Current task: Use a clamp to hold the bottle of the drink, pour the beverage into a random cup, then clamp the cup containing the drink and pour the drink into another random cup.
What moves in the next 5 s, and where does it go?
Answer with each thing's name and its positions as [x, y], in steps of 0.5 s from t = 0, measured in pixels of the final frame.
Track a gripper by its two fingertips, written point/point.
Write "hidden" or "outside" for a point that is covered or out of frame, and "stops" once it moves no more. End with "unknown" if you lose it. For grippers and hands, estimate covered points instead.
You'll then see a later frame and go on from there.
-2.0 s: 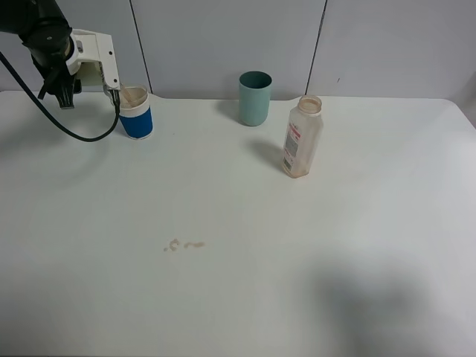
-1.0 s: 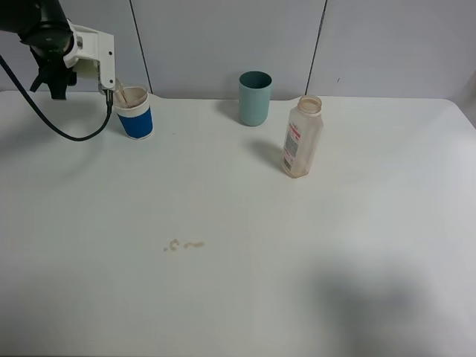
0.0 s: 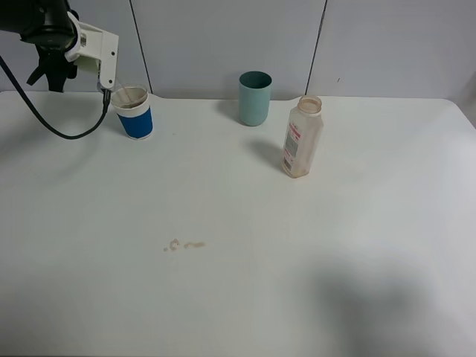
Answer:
light green plastic cup: [86, 62] [84, 58] [90, 56] [91, 54] [95, 56] [99, 59] [78, 38] [57, 44] [35, 59] [23, 85] [28, 103]
black robot gripper: [72, 76]/[80, 43] [70, 72]/[79, 39] [75, 70]/[86, 38] [76, 66]/[88, 35] [81, 70]/[89, 38] [90, 78]/[88, 44] [76, 60]/[61, 29] [65, 73]/[40, 45] [55, 91]/[21, 69] [48, 112]/[10, 97] [54, 127]/[16, 113]

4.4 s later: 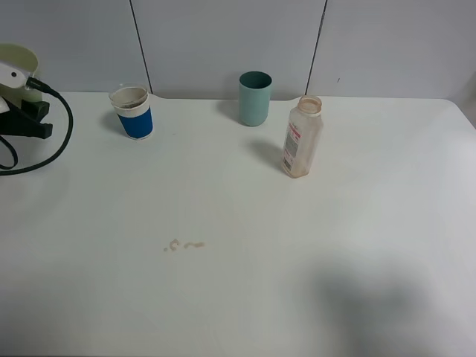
light green plastic cup: [22, 80] [27, 98] [32, 117] [38, 132] [45, 123] [49, 119] [55, 125] [58, 129] stops
black robot gripper: [46, 108]/[9, 92] [52, 123]/[14, 108] [58, 138]/[20, 125] [65, 149]/[26, 137] [72, 140]/[33, 128] [76, 135]/[38, 122] [81, 141]/[43, 128] [83, 144]/[45, 132] [84, 144]/[44, 131] [88, 142]/[41, 130] [92, 137]/[38, 129]

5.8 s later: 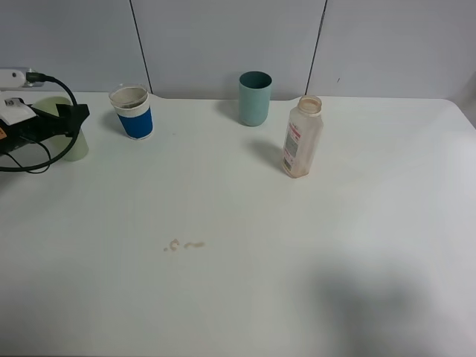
black robot gripper: [86, 110]/[31, 103] [75, 86]/[20, 80] [64, 75]/[4, 70] [25, 38]/[0, 33] outside outside outside outside outside outside outside

